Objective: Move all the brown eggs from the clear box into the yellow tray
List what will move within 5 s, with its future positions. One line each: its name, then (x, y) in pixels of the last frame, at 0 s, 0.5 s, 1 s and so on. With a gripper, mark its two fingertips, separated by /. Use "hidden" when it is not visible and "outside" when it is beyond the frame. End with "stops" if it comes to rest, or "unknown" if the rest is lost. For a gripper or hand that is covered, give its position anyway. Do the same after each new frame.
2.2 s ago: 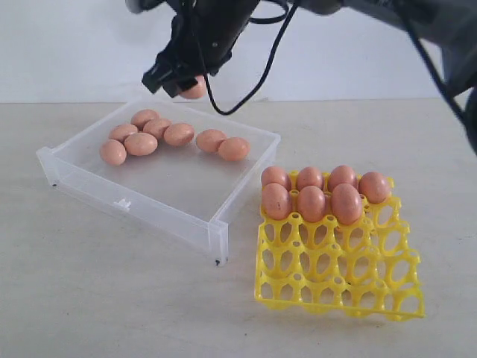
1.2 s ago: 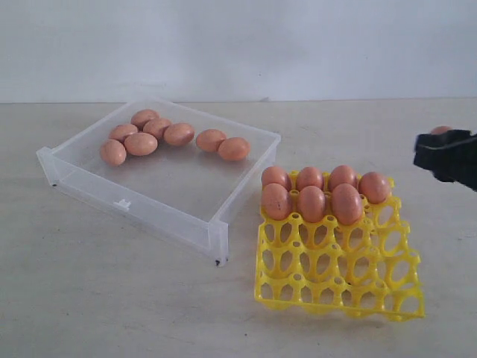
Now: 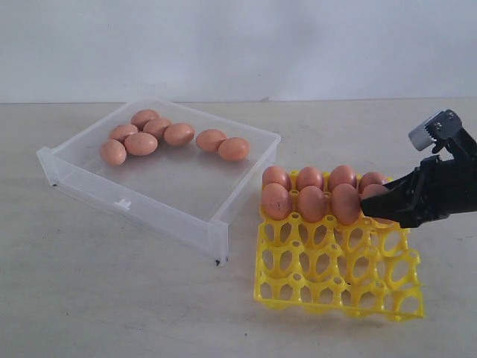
brown egg: (379, 203) (379, 194) (382, 210) (383, 210) (383, 210) (383, 210) (383, 210) (383, 210) (384, 211) (386, 212) (388, 214)
brown egg: (141, 144) (141, 144) (141, 144) (141, 144) (141, 144) (141, 144) (141, 144) (141, 144) (142, 145) (145, 148) (149, 151)
brown egg: (123, 134) (123, 134) (123, 134) (123, 134) (123, 134) (123, 134) (123, 134) (123, 134) (125, 135) (131, 135) (136, 134)
brown egg: (113, 152) (113, 152) (113, 152) (113, 152) (113, 152) (113, 152) (113, 152) (113, 152) (114, 153) (118, 153) (124, 151)
robot's right gripper: (363, 207)/(379, 194) (362, 195)/(379, 183) (359, 191)/(380, 180) (337, 133)/(343, 132) (138, 90)/(138, 90) (173, 141)/(173, 141) (197, 148)/(204, 136) (220, 160)/(225, 130) (227, 170)/(230, 141) (261, 159)/(262, 133) (240, 143)/(238, 115)

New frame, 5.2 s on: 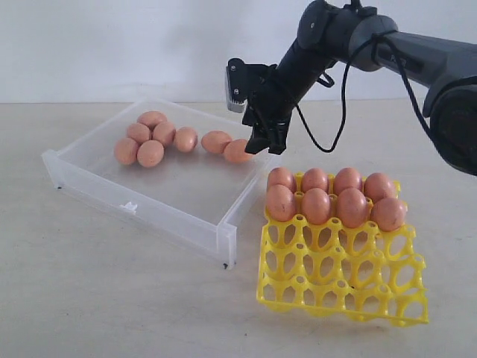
clear plastic box: (165, 175) (160, 177) (151, 180) (163, 191) stops
yellow egg tray: (340, 249) (340, 249) (340, 249) (348, 255) (352, 256) (356, 256) (361, 257) stops
brown egg: (388, 214) (388, 214) (388, 214) (399, 222) (403, 222) (406, 222) (410, 222) (410, 222) hidden hidden hidden
brown egg: (151, 153) (156, 154) (154, 154) (155, 164) (154, 166) (154, 168) (153, 170) (157, 171) stops
brown egg: (238, 151) (234, 154) (227, 158) (238, 165) (239, 163) (240, 160) stops
brown egg: (216, 142) (212, 145) (207, 149) (214, 157) (212, 156) stops
brown egg: (186, 139) (183, 142) (181, 145) (186, 153) (184, 152) stops
brown egg: (164, 133) (162, 134) (162, 136) (163, 145) (161, 146) (158, 147) (156, 148) (156, 148) hidden (156, 148) (156, 148)
brown egg: (152, 122) (150, 122) (148, 124) (146, 134) (142, 137) (138, 140) (133, 142) (133, 142) hidden hidden (133, 142)
brown egg: (139, 134) (137, 134) (135, 136) (133, 148) (131, 151) (130, 155) (129, 159) (129, 159) hidden (129, 159) (129, 159)
brown egg: (126, 151) (128, 152) (128, 154) (127, 167) (123, 171) (120, 174) stops
robot's right gripper: (250, 151)/(248, 124) (250, 155)/(245, 128) (243, 152)/(239, 130) (255, 149)/(256, 143) (248, 129)/(250, 124) (255, 127)/(288, 96) (273, 102)/(273, 102) (117, 155)/(117, 155) (113, 146)/(135, 140) (126, 167)/(170, 163) (141, 159)/(182, 162)

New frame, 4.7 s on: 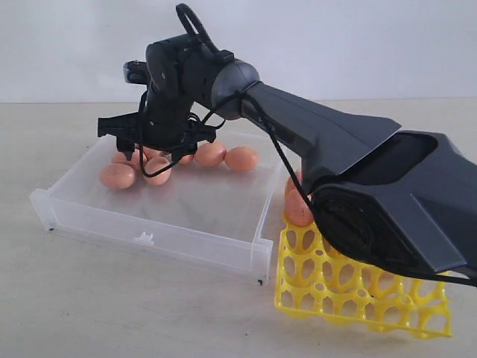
brown egg: (157, 171) (161, 170) (163, 149) hidden hidden hidden hidden hidden hidden hidden (298, 193)
robot's right gripper: (130, 155)/(173, 156) (146, 171)/(183, 173) (146, 159)/(176, 160) (76, 128)/(110, 110) outside outside outside outside outside (288, 150)/(307, 138) (288, 214)/(294, 196)

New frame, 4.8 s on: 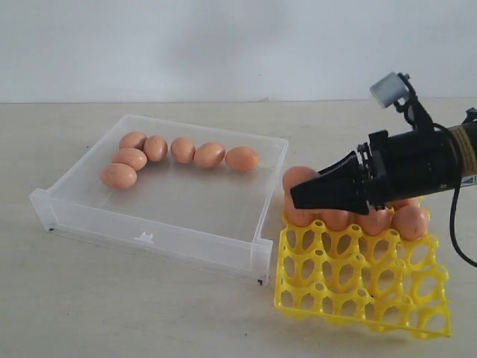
brown egg: (302, 183) (293, 207) (293, 216) (295, 223) (296, 230) (297, 234) stops
robot's right gripper: (292, 196)/(300, 187) (282, 225)/(292, 202) (282, 233)/(293, 211) (280, 230)/(295, 205) (263, 176)/(273, 165) (219, 88)/(219, 88) (278, 122)/(278, 122) (230, 177)/(237, 150) (230, 183)/(235, 149) (229, 180)/(234, 146) (228, 175)/(232, 142)

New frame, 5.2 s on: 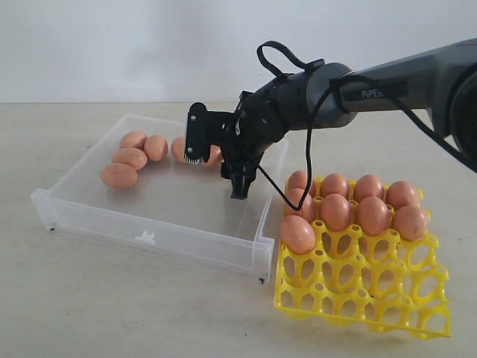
brown egg: hidden hidden (241, 158) (239, 158) hidden (241, 168) (241, 139) (286, 157) (314, 188) (332, 227) (332, 228)
robot's right gripper: (229, 175)/(232, 141) (235, 176)/(237, 142) (242, 172)/(246, 138) (238, 180)/(241, 147) (230, 178)/(236, 152) (228, 182)/(245, 161) (224, 145)/(253, 130) (377, 131)/(414, 137) (309, 225)/(317, 212) (322, 239)/(334, 220) (316, 227)/(331, 208)

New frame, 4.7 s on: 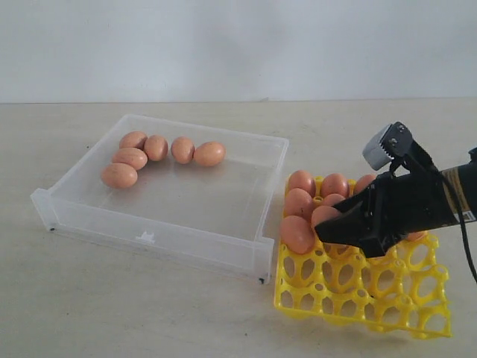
clear plastic box: (165, 193) (165, 193) (165, 193) (165, 193) (165, 193) (165, 193) (165, 193) (165, 193) (162, 199) (152, 220) (152, 220)
brown egg: (329, 222) (334, 231) (338, 240) stops
brown egg: (209, 154) (209, 154) (209, 154) (209, 154) (209, 154) (209, 154) (209, 154) (209, 154) (208, 161) (203, 187) (202, 190)
brown egg: (183, 150) (183, 150) (183, 150) (183, 150) (183, 150) hidden hidden hidden hidden (177, 169) (180, 170)
brown egg: (156, 148) (156, 148) (156, 148) (156, 148) (156, 148) hidden hidden hidden (156, 148) hidden (151, 162)
brown egg: (133, 142) (133, 142) (133, 142) (133, 142) (133, 142) (133, 142) (133, 142) (133, 142) (133, 142) hidden (133, 152)
brown egg: (129, 159) (129, 159) (129, 159) (129, 159) (129, 159) (129, 159) (129, 159) (129, 159) (127, 162) (119, 172) (121, 171)
brown egg: (118, 176) (118, 176) (118, 176) (118, 176) (118, 176) (118, 176) (118, 176) (118, 176) (115, 179) (104, 190) (106, 189)
robot's right gripper: (318, 232)/(331, 214) (315, 227)/(331, 208) (296, 182)/(297, 181) (283, 106)/(283, 106) (208, 74)/(208, 74) (139, 43)/(139, 43) (154, 91)/(154, 91) (162, 179)/(162, 179) (165, 229)/(165, 229) (139, 215)/(139, 215) (154, 196)/(170, 161)

